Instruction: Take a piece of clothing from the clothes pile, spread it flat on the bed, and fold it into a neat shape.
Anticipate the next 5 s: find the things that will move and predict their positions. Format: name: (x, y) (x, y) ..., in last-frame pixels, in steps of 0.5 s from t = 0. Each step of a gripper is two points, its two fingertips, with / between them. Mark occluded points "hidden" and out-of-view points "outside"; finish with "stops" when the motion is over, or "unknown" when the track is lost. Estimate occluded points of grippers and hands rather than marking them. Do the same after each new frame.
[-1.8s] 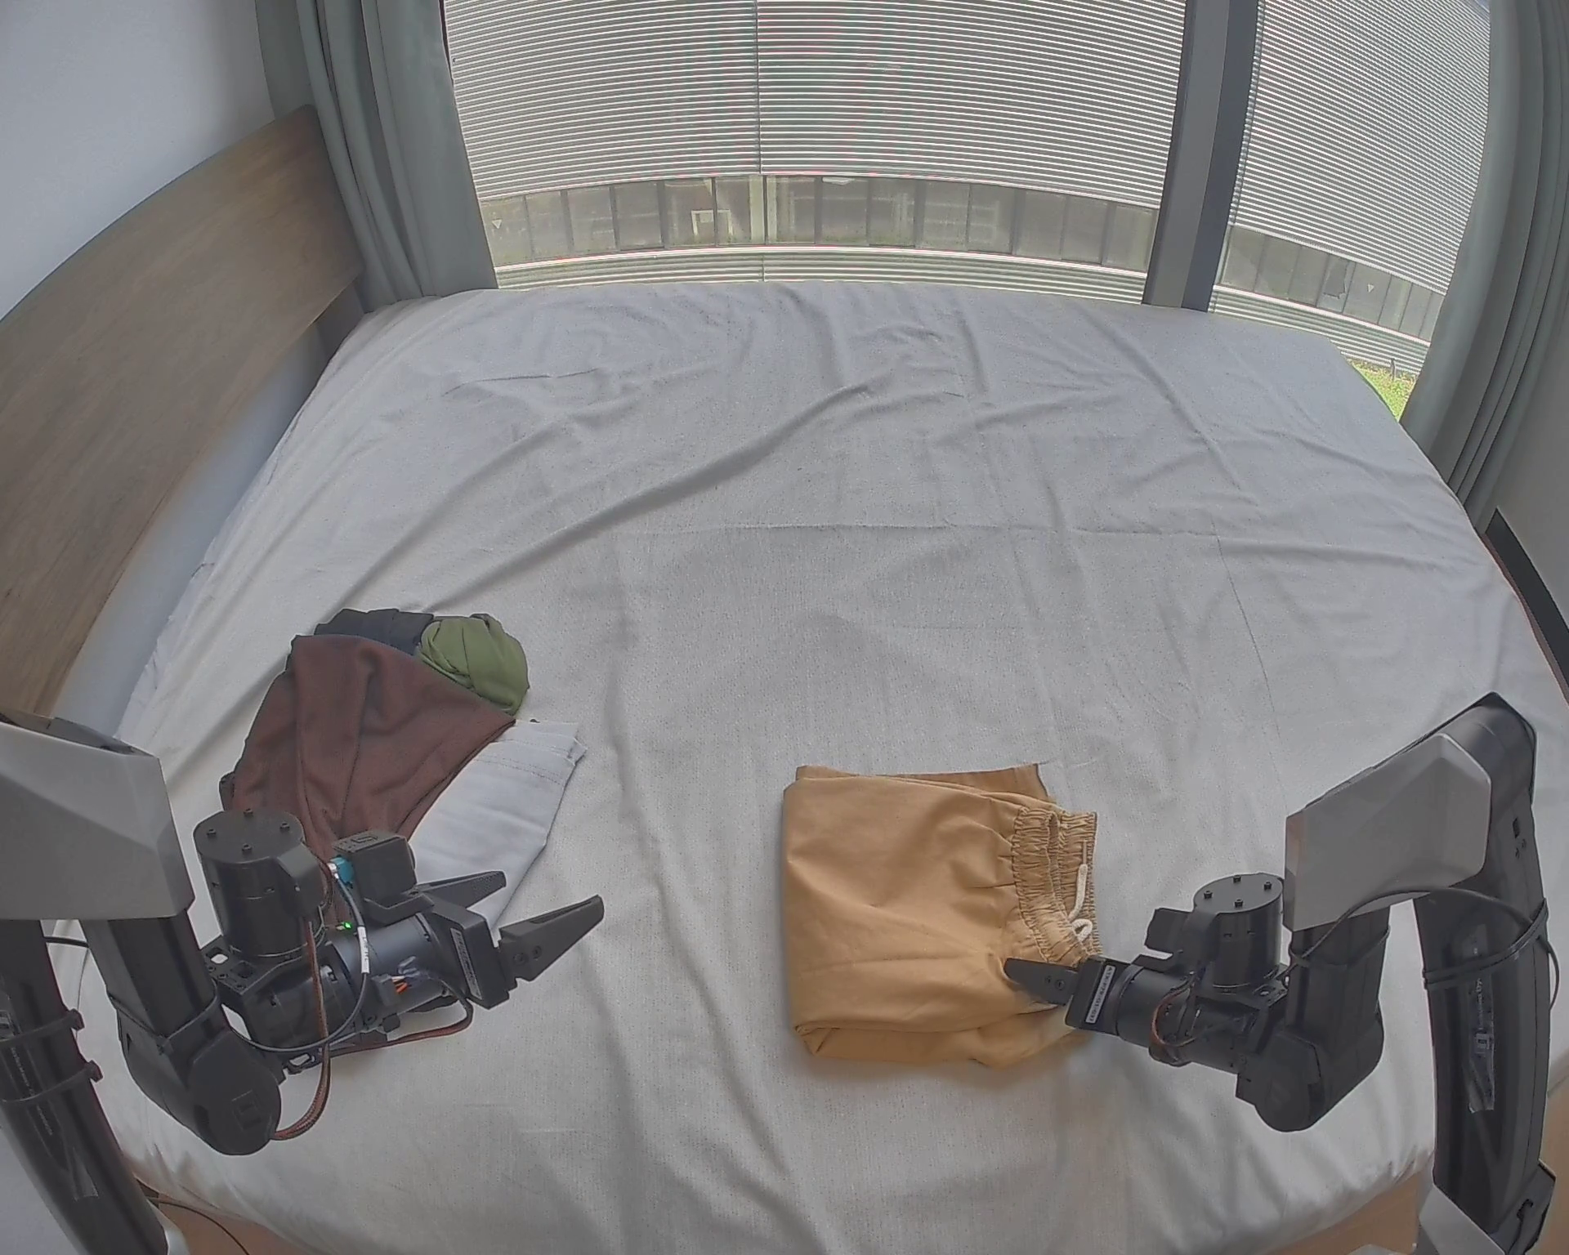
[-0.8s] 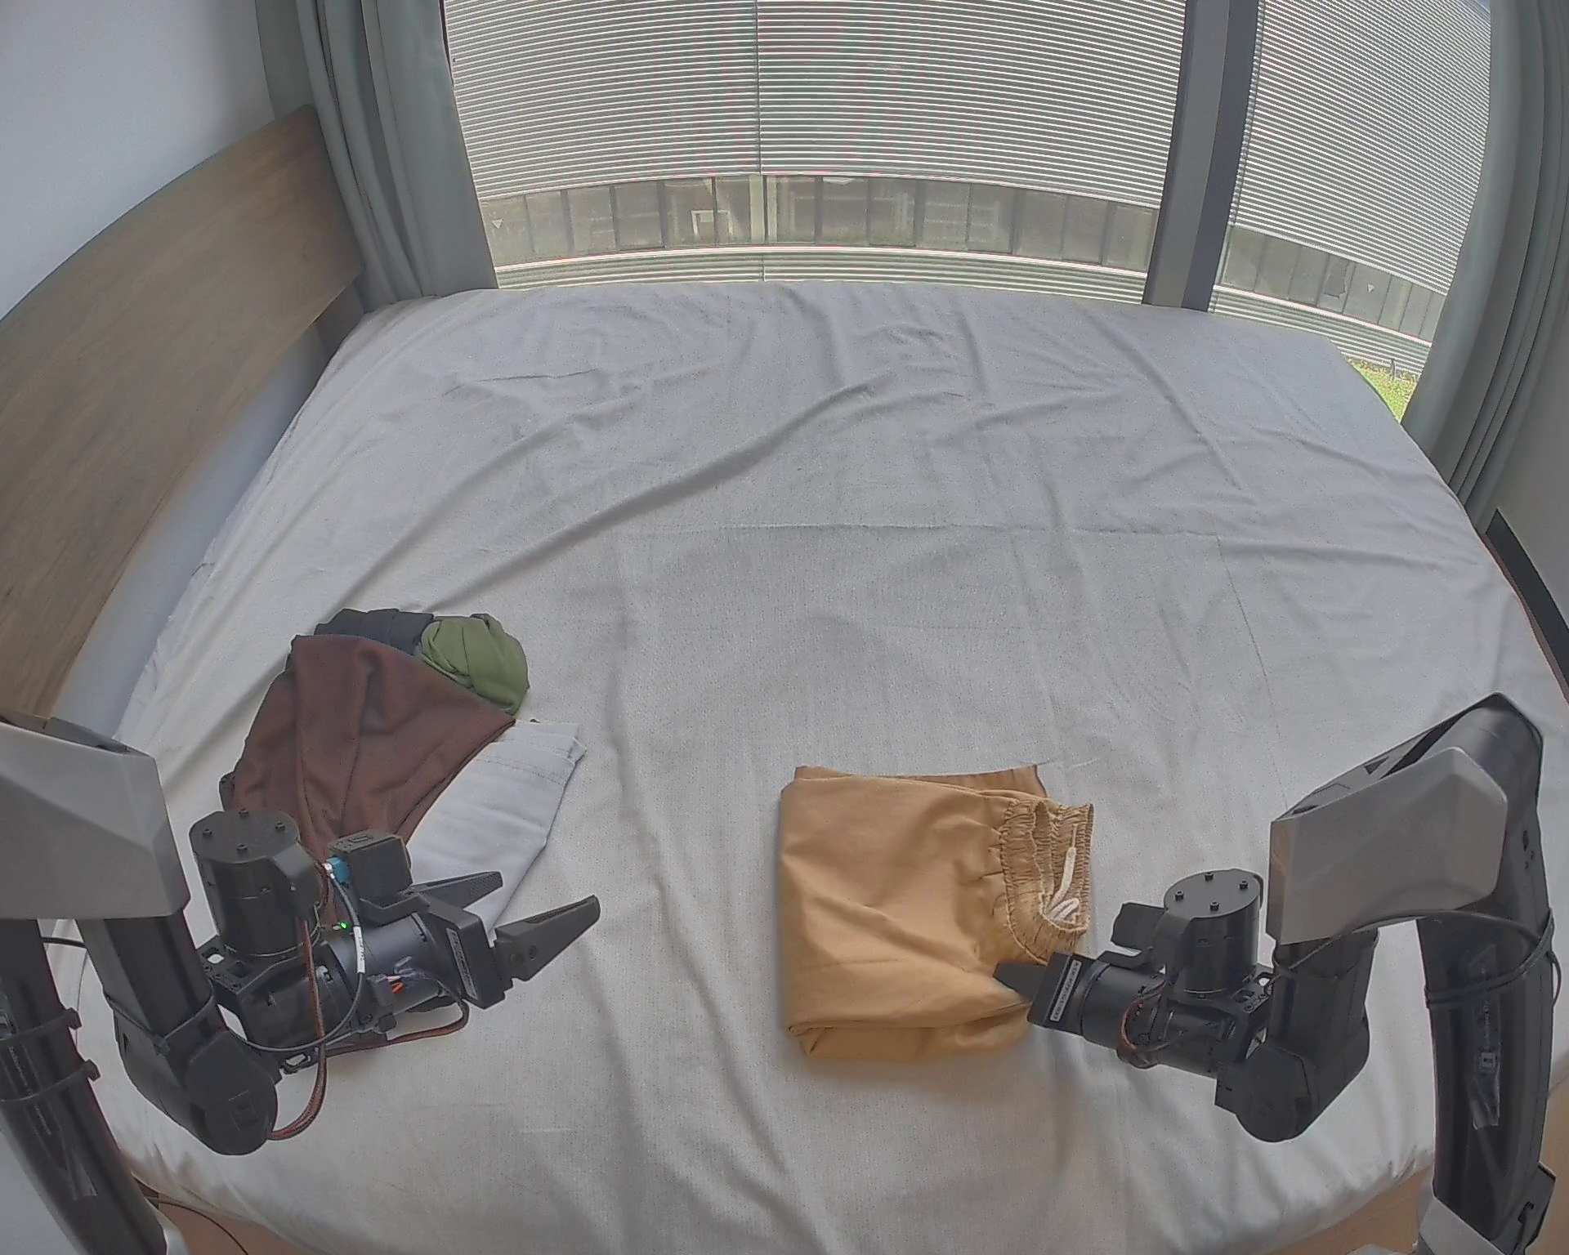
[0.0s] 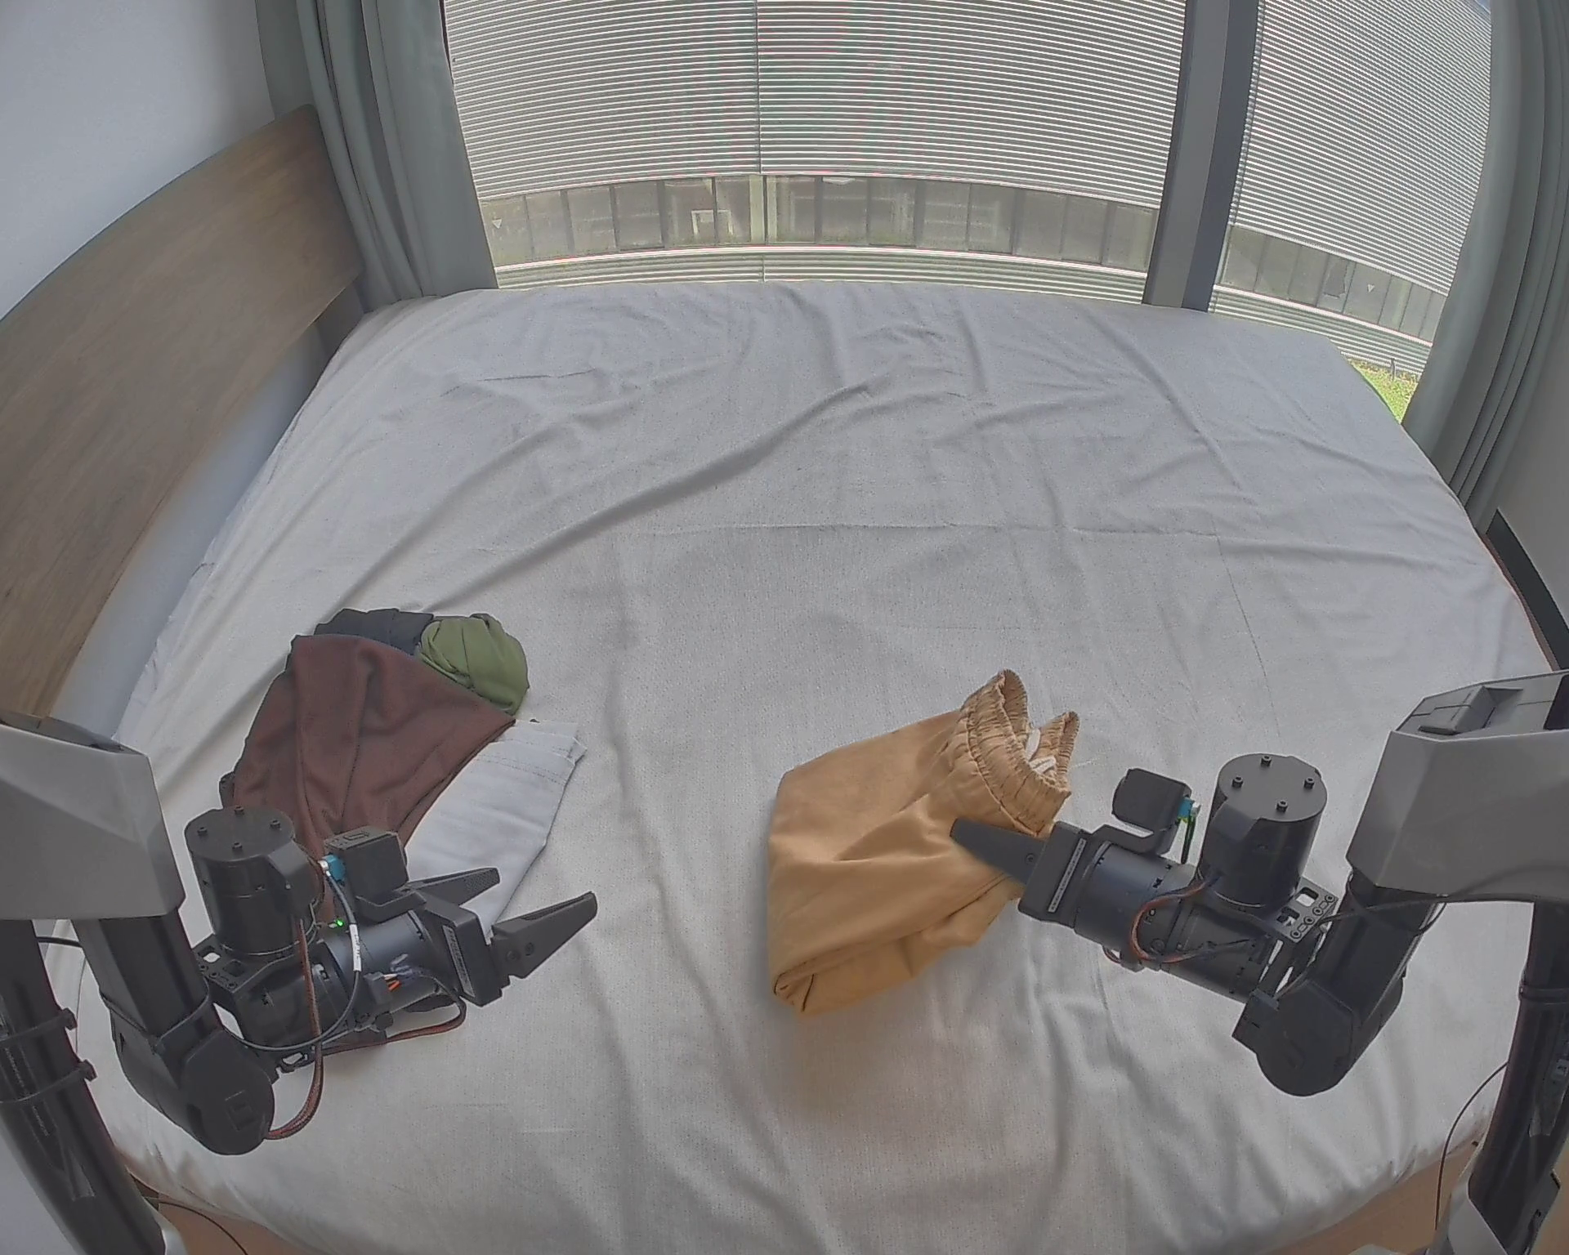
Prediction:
folded tan pants: (905, 848) (890, 799) (872, 747) (859, 670) (846, 621) (830, 615) (811, 576) (829, 623) (838, 696) (853, 703) (860, 713)
robot's right gripper: (960, 820)/(967, 823) (935, 745)/(941, 748) (911, 690)/(918, 693) (898, 595)/(905, 600) (889, 550)/(896, 555) (862, 555)/(869, 560) (842, 510)/(849, 515) (855, 562)/(862, 566) (888, 687)/(895, 691) (924, 729)/(931, 732) (915, 756)/(972, 781)

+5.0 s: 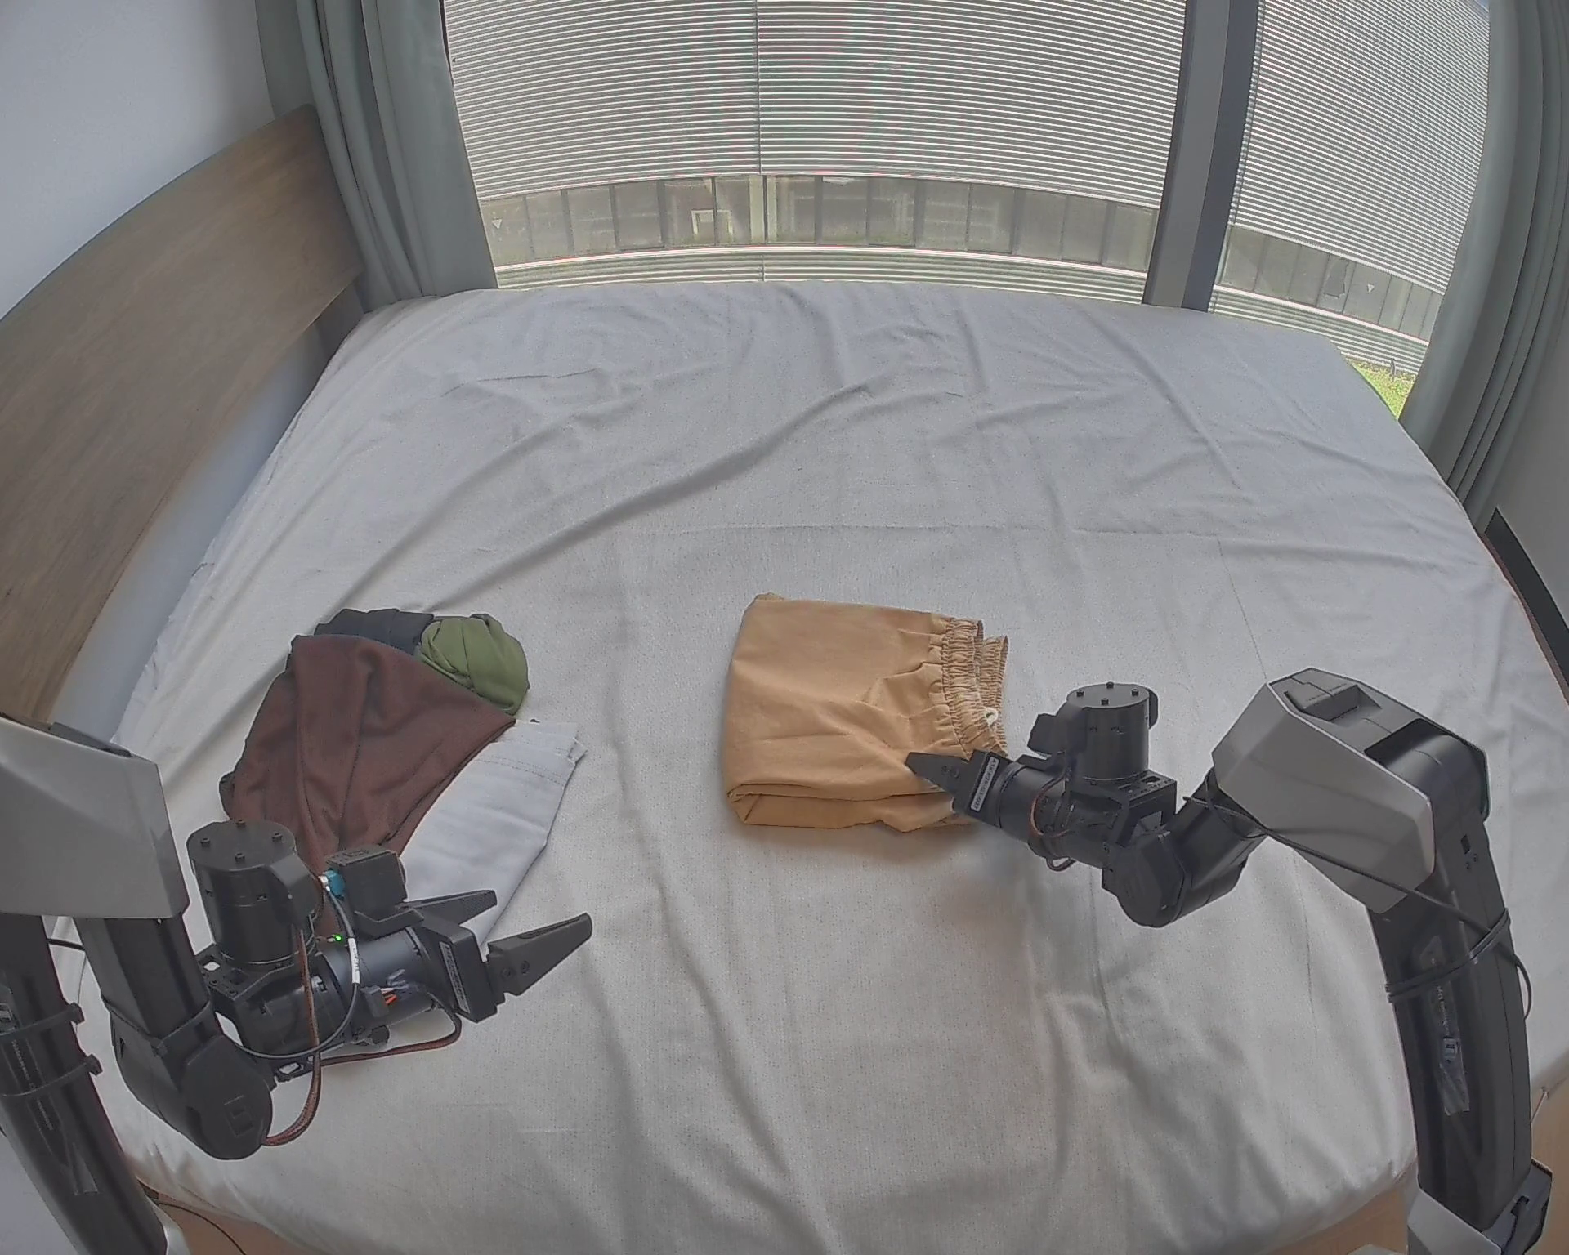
robot's left gripper: (494, 894)/(584, 922) (495, 893)/(585, 921) (495, 891)/(585, 919) (493, 890)/(584, 917) (491, 885)/(581, 912) (479, 830)/(566, 860) (349, 799)/(406, 860) (233, 999)/(282, 1119) (174, 1074)/(236, 1207) (136, 1063)/(219, 1157) (76, 1041)/(174, 1110)
robot's right gripper: (915, 756)/(972, 781) (904, 751)/(983, 781) (885, 594)/(962, 634) (880, 695)/(956, 725) (888, 736)/(967, 763) (997, 628)/(1081, 663) (1228, 651)/(1302, 652) (1463, 758)/(1501, 737) (1517, 982)/(1557, 934) (1485, 1041)/(1561, 983) (1491, 1035)/(1567, 987)

